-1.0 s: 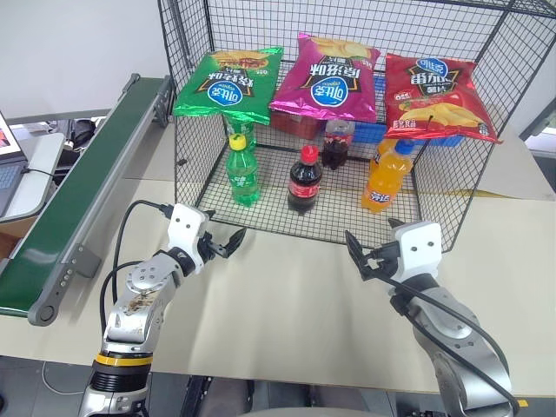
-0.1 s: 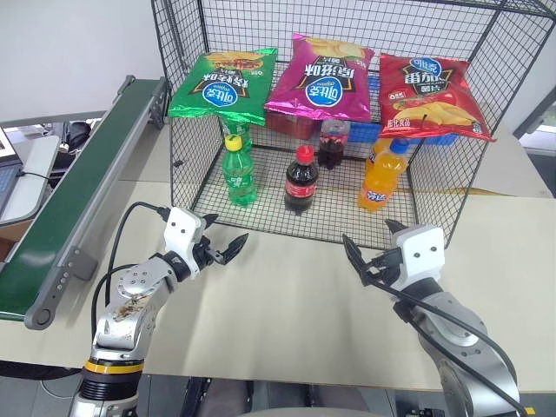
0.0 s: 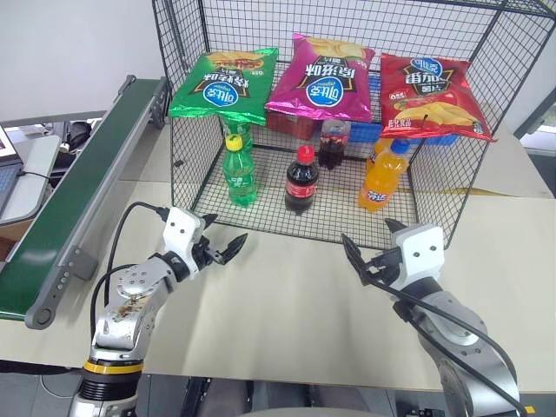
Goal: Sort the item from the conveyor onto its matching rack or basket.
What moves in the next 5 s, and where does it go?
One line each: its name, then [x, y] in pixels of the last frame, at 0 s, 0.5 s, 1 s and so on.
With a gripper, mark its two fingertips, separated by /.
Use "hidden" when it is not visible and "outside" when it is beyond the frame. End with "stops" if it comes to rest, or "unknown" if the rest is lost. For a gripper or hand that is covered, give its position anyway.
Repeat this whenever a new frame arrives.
green chip bag: [226, 85] [193, 89] [159, 93] [134, 104] [124, 127] [108, 156] [88, 176] [67, 186] [73, 146] [158, 70] [228, 40]
pink chip bag: [323, 79] [326, 79] [328, 79] [330, 79] [334, 79] [335, 79] [336, 79] [337, 79] [340, 79] stops
left gripper: [217, 215]/[248, 233] [210, 212]/[241, 229] [202, 209]/[234, 225] [193, 208]/[225, 224] [123, 172]/[135, 168] [96, 191]/[102, 181] [86, 193]/[92, 182] [74, 183]/[78, 176] [78, 123]/[83, 116] [175, 38]/[182, 31] [235, 13]/[241, 11]
right gripper: [341, 233]/[385, 218] [339, 229]/[382, 213] [336, 225]/[379, 209] [332, 222]/[374, 205] [290, 203]/[316, 162] [274, 193]/[295, 143] [272, 190]/[293, 141] [270, 190]/[292, 141] [272, 183]/[297, 135] [280, 162]/[310, 115] [287, 152]/[325, 108]

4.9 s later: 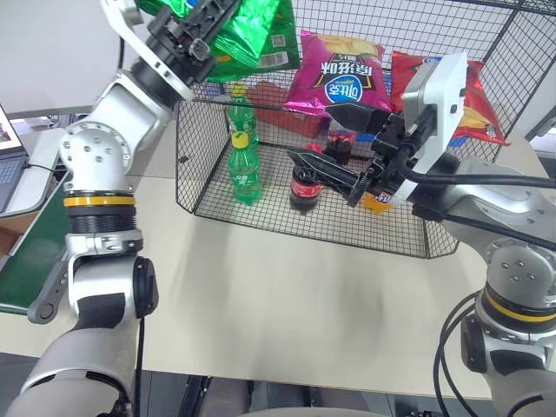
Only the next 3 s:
green chip bag: [228, 30] [228, 76] [219, 83] [234, 78] [247, 78] [237, 76] [230, 76]
left gripper: [235, 0]/[241, 0] [239, 63]/[244, 55] [230, 79]/[235, 73] [251, 70]/[256, 64] [263, 71]/[268, 65] [249, 66]/[254, 58] [232, 76]/[249, 43]

